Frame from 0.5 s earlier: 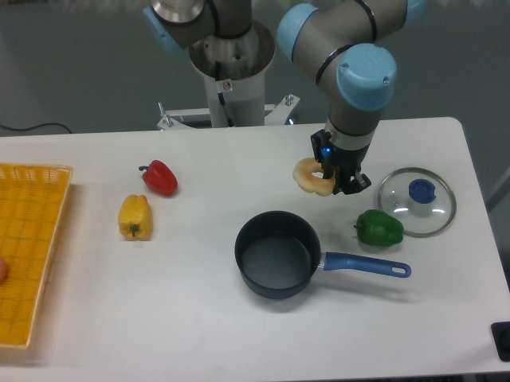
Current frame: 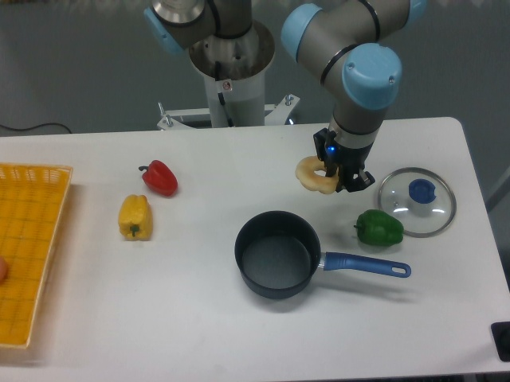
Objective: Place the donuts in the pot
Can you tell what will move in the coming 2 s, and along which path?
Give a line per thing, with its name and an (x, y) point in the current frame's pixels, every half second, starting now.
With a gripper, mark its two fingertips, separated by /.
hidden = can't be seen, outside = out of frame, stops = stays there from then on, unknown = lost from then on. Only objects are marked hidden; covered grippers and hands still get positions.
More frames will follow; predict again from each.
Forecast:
tan donut: (317, 175) (316, 176) (312, 189) (288, 224) (278, 237)
gripper: (342, 188)/(331, 176) (343, 187)/(330, 175) (344, 191)/(327, 184) (317, 226)/(298, 222) (308, 236)/(287, 231)

